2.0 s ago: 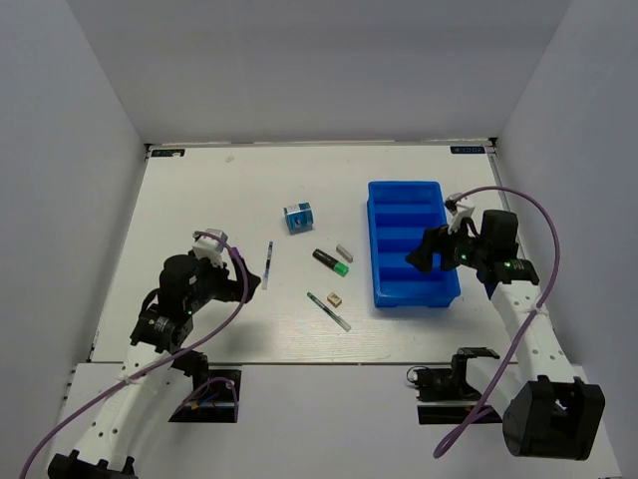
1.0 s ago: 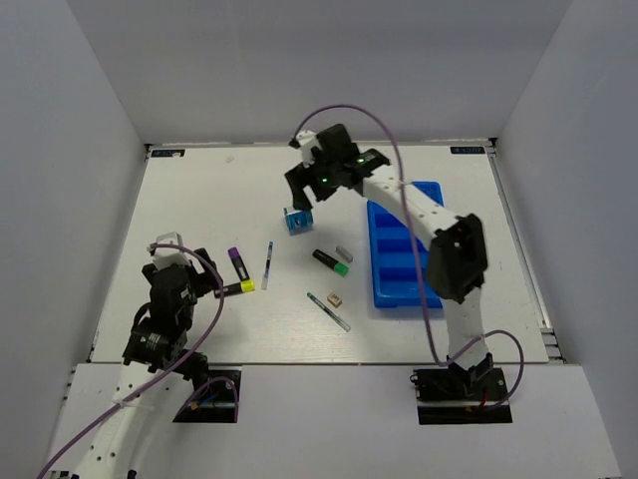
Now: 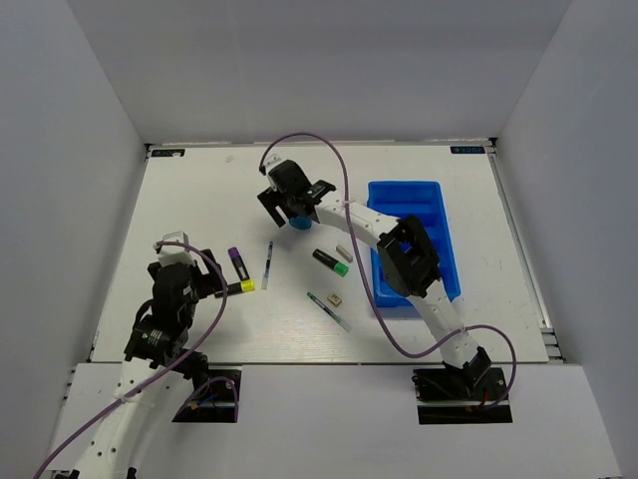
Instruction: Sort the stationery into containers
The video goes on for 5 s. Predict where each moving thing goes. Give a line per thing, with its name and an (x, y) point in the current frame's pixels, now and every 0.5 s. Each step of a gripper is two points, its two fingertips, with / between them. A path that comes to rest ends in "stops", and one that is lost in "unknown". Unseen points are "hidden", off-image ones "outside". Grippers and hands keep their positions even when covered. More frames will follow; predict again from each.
small blue jar: (300, 217) (313, 218) hidden (318, 213) (318, 197) hidden (413, 190) (409, 192) (409, 198) (409, 201) (408, 204)
robot's left gripper: (185, 273)/(217, 265) (184, 273)/(216, 265) (184, 273)/(216, 265) (183, 273)/(216, 265) (184, 273)/(216, 265) (186, 273)/(219, 266) (188, 274)/(220, 267) (188, 274)/(220, 267) (190, 275)/(222, 269) (197, 277)/(228, 273) (217, 279)/(229, 278)
robot's right gripper: (280, 215)/(302, 198) (300, 212)/(324, 199) (308, 225)/(330, 217) (308, 221)/(325, 212) (310, 216)/(326, 205) (383, 202)/(395, 181) (413, 201)/(418, 178) (409, 203)/(413, 182) (409, 211)/(414, 190) (411, 211)/(416, 185) (420, 192)/(420, 192)

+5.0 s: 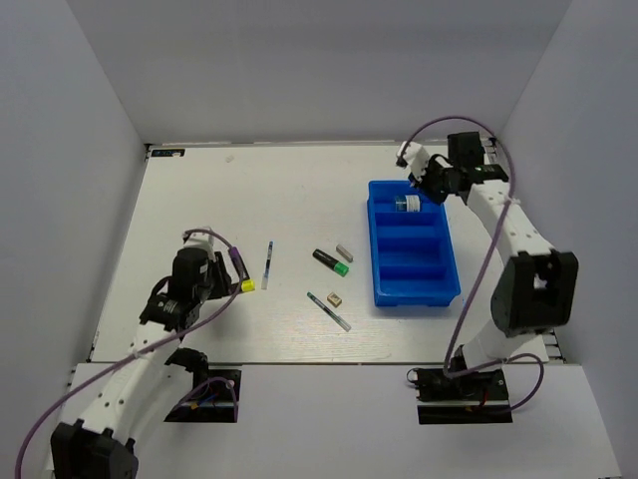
purple-capped highlighter: (238, 263) (238, 263) (238, 263) (238, 263) (263, 240) (331, 210) (390, 214) (402, 208) (403, 220) (411, 235) (411, 235)
robot's left gripper: (217, 279)/(229, 278) (221, 262)/(237, 257) (225, 262)/(242, 257) (228, 266)/(244, 261) (236, 260)/(244, 258) (352, 184)/(359, 187) (398, 207)/(403, 212) (404, 205)/(409, 211) (397, 202)/(410, 214) (370, 205)/(372, 209) (340, 246)/(344, 258)
robot's right gripper: (420, 192)/(420, 192) (398, 234)/(415, 221) (396, 250)/(412, 240) (396, 263)/(414, 253) (398, 270)/(418, 261) (450, 249)/(450, 249) (470, 249)/(470, 249) (472, 248)/(472, 248) (472, 248)/(472, 248) (458, 248)/(475, 250) (451, 247)/(472, 249)

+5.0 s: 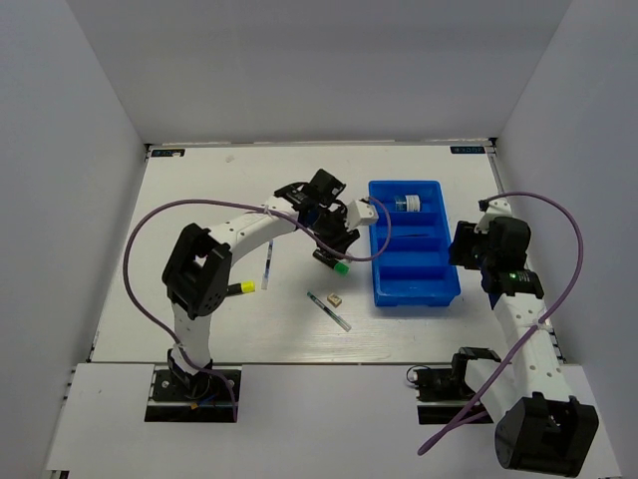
green-capped highlighter: (330, 262) (330, 263) (330, 263) (331, 261) (329, 251) (370, 209) (395, 210) (400, 216) (398, 225) stops
robot's left gripper: (340, 246)/(344, 258) (333, 263)/(334, 279) (338, 255)/(338, 273) (338, 255)/(338, 269) (331, 256)/(333, 265) (371, 203)/(375, 212) (406, 202)/(410, 210) (402, 198)/(412, 213) (379, 202)/(380, 202) (228, 254)/(243, 240) (227, 308)/(232, 290)

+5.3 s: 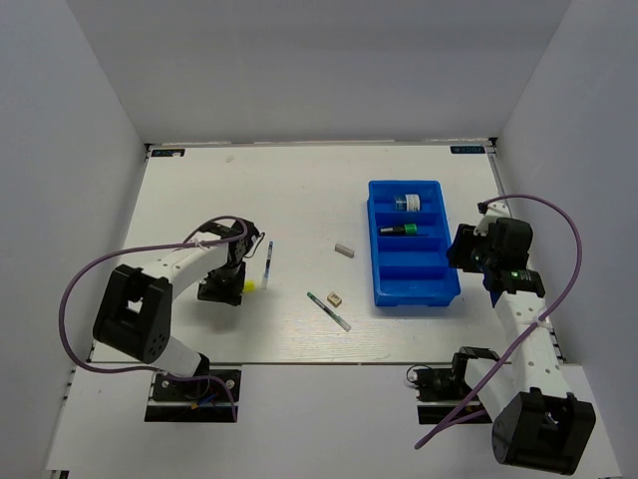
yellow-capped highlighter: (234, 288) (234, 290) (233, 290) (276, 252) (373, 214) (402, 207) (405, 209) hidden hidden hidden hidden
robot's left gripper: (234, 304)/(236, 285) (237, 301)/(239, 282) (236, 298)/(236, 289) (263, 257)/(271, 251) (373, 210)/(379, 216) (406, 205)/(410, 213) (404, 208)/(409, 216) (398, 205)/(409, 220) (364, 199)/(368, 202) (235, 262)/(258, 257) (238, 270)/(261, 267)
robot's right gripper: (448, 252)/(464, 253) (447, 253)/(465, 254) (450, 253)/(467, 255) (457, 254)/(457, 254) (452, 253)/(452, 253) (452, 253)/(452, 253) (453, 253)/(453, 253) (449, 253)/(458, 254) (435, 258)/(437, 257) (351, 238)/(357, 229) (342, 257)/(352, 245)

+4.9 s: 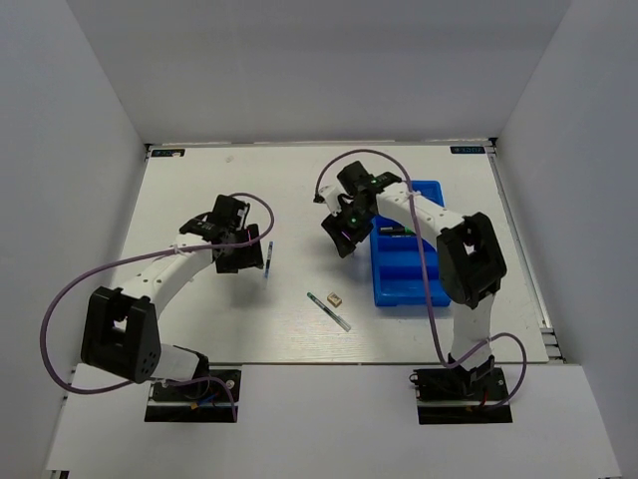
long grey eraser: (344, 250) (345, 250) (346, 249) hidden (404, 262) stops
robot's left gripper: (238, 270)/(261, 266) (237, 277)/(259, 275) (251, 277)/(271, 280) (304, 279)/(313, 285) (328, 291)/(346, 303) (331, 290)/(350, 300) (332, 289)/(350, 300) (326, 291)/(343, 302) (329, 294)/(337, 299) (378, 252)/(387, 257) (397, 254)/(407, 259)
robot's right gripper: (341, 255)/(351, 244) (346, 258)/(353, 250) (343, 256)/(343, 256) (406, 228)/(407, 226) (414, 254)/(419, 249) (414, 247)/(418, 243) (427, 267)/(432, 264) (426, 275)/(432, 273) (423, 276)/(440, 269) (454, 267)/(454, 267) (459, 264)/(459, 264)

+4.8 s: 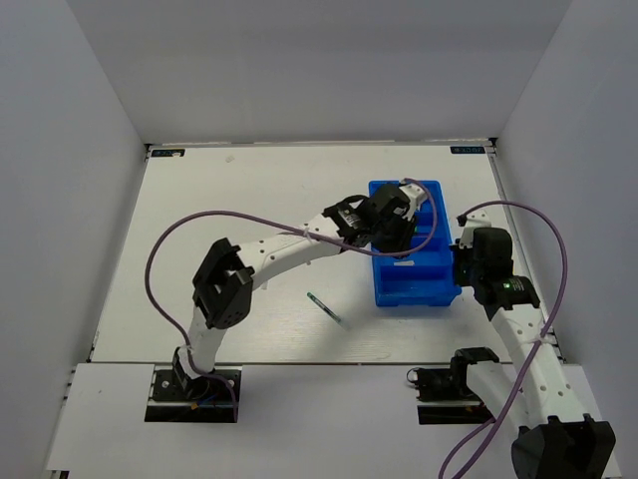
thin green pen: (329, 311) (329, 311) (329, 311) (329, 311) (329, 309) (329, 308) (324, 294) (319, 280) hidden (419, 281) (419, 287)
robot's left gripper: (399, 248)/(408, 252) (391, 249)/(409, 258) (344, 241)/(358, 247) (261, 249)/(283, 250) (242, 260)/(263, 258) (221, 274)/(243, 270) (221, 288)/(242, 284) (242, 279)/(262, 277) (260, 266)/(280, 265) (262, 259)/(283, 259) (263, 257)/(285, 258)
robot's right gripper: (458, 267)/(458, 267) (454, 265)/(461, 265) (406, 277)/(406, 276) (343, 289)/(347, 281) (331, 315)/(336, 305) (330, 312)/(333, 305) (334, 310)/(334, 310) (352, 241)/(352, 241) (414, 256)/(414, 256) (409, 276)/(409, 276) (414, 279)/(413, 267)

